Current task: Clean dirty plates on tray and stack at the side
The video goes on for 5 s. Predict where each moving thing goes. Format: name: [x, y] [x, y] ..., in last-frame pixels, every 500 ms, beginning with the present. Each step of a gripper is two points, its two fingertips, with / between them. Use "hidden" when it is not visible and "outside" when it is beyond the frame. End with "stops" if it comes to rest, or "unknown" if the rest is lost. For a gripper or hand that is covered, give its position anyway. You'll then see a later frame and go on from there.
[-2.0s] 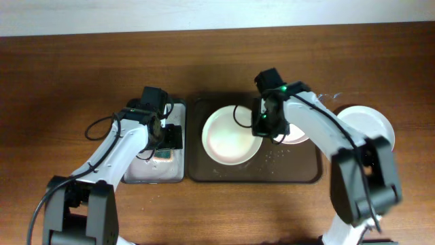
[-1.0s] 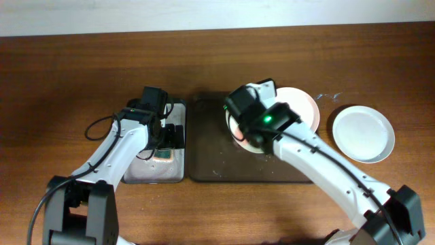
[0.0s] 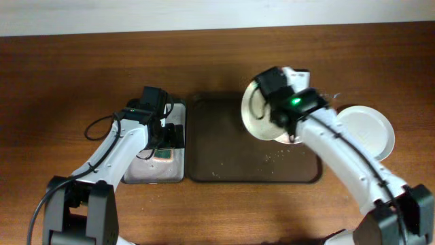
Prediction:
cream white plate: [267, 110] [353, 121] [364, 133] stops
pale pink plate: [289, 116] [287, 117] [284, 120] [279, 124] [260, 139] [252, 141] [246, 136] [239, 136] stops
green and orange sponge: [163, 146] [163, 146] [163, 146] [163, 146] [163, 146] [163, 146] [163, 146] [163, 145] [163, 143] [162, 124] [160, 115]
robot's left gripper: [148, 144]/[179, 141] [148, 144]/[179, 141] [148, 145]/[179, 142] [148, 145]/[179, 142] [148, 145]/[179, 142] [148, 145]/[179, 142] [148, 145]/[179, 142] [158, 142]/[171, 141] [165, 146]/[165, 146] [163, 126]/[163, 126] [163, 120]/[163, 120]
robot's right gripper: [297, 109]/[297, 109] [388, 132]/[389, 134] [334, 116]/[345, 122] [303, 136]/[311, 139] [281, 152]/[283, 152] [272, 129]/[282, 129] [276, 141]/[276, 141] [265, 146]/[266, 146] [265, 146]/[266, 146] [265, 143]/[267, 144] [266, 138]/[266, 138]

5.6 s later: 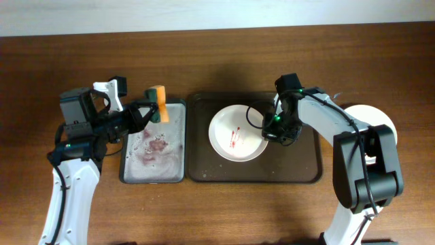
pale pink plate: [239, 133] [239, 133] [239, 133] [233, 139] [228, 144] stops
green and orange sponge: [158, 104] [159, 105] [158, 120] [179, 134] [216, 135] [230, 139] [228, 144] [227, 149] [202, 137] [168, 138] [165, 146]
robot's left gripper: [156, 107]/[156, 107] [157, 107]/[157, 107] [148, 120]/[148, 120] [162, 138]/[162, 138] [216, 133]/[216, 133] [235, 147]/[235, 147] [208, 145]/[208, 145] [227, 151]/[227, 151] [209, 132]/[209, 132] [160, 133]/[160, 133] [155, 138]/[170, 138]
robot's right gripper: [266, 139]/[266, 139] [266, 139]/[266, 139] [266, 139]/[266, 139] [266, 141]/[266, 141] [255, 147]/[255, 147] stops

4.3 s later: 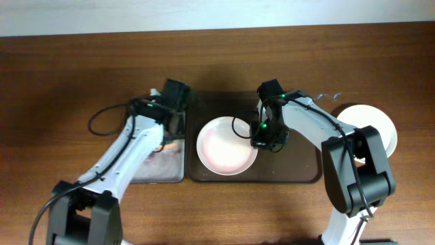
pale pink plate: [227, 146] [227, 146] [227, 146] [227, 146] [229, 144] [235, 136] [263, 120] [270, 105] [301, 104] [349, 125] [366, 134]
green and orange sponge: [169, 135] [165, 144] [165, 145] [165, 145] [165, 143] [165, 138] stops
robot's left gripper: [169, 133]/[169, 133] [156, 142]/[171, 143] [164, 137]/[165, 137] [158, 142]/[172, 143] [167, 149]/[167, 149] [150, 125]/[167, 124] [135, 119]/[152, 113] [131, 141]/[153, 133] [130, 141]/[154, 132] [130, 141]/[154, 132] [130, 132]/[160, 125]
robot's right gripper: [255, 147]/[255, 147] [255, 147]/[255, 147] [255, 147]/[255, 147] [255, 147]/[255, 147] [255, 148]/[255, 148] [256, 143]/[257, 143] [298, 116]/[298, 116] [287, 104]/[287, 104] [321, 103]/[321, 103] [393, 143]/[393, 143] [333, 117]/[355, 132]

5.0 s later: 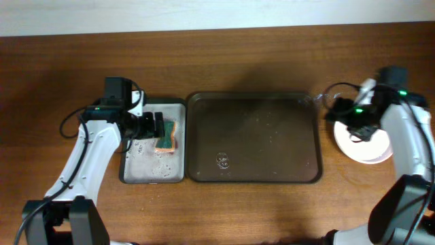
robot's left gripper: [131, 131]/[162, 127] [129, 160]/[162, 157] [114, 162]/[152, 163] [115, 163]/[153, 163] [115, 163]/[152, 163] [115, 163]/[153, 163] [114, 165]/[152, 165] [109, 150]/[147, 151] [109, 158]/[145, 155] stops
robot's right gripper: [326, 117]/[348, 130] [294, 137]/[321, 139] [313, 154]/[351, 154] [315, 151]/[354, 150] [305, 145]/[342, 140] [299, 151]/[334, 145] stops

